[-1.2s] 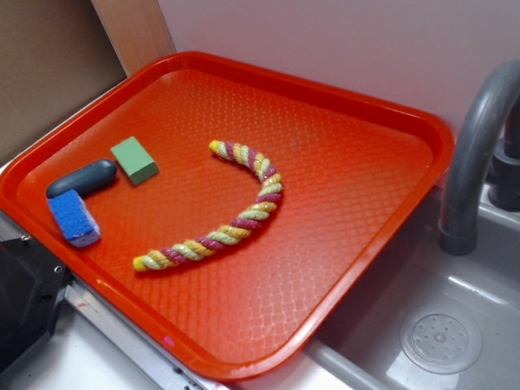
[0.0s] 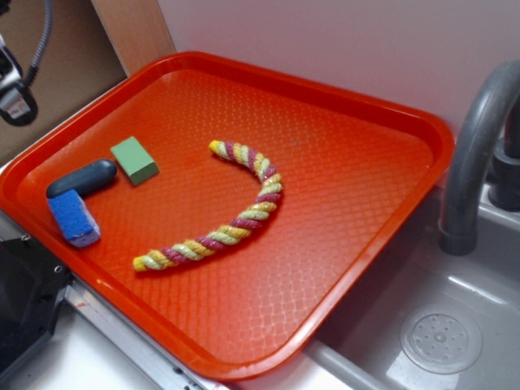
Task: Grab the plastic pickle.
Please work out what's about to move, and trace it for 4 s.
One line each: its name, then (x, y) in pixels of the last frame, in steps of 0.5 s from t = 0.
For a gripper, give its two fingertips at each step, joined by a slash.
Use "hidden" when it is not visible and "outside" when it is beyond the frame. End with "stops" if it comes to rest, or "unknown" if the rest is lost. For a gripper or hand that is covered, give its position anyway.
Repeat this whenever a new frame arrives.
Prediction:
dark green plastic pickle: (82, 179) (82, 179) (82, 179) (82, 178) (83, 177) (83, 176) (82, 175) (74, 169) (60, 121)
robot's right gripper: (32, 66)/(50, 92) (72, 113)/(95, 140) (109, 142)/(129, 172) (116, 147)/(132, 174) (118, 145)/(132, 169) (118, 144)/(131, 167) (117, 144)/(129, 165) (116, 142)/(128, 163) (93, 95)/(111, 114)

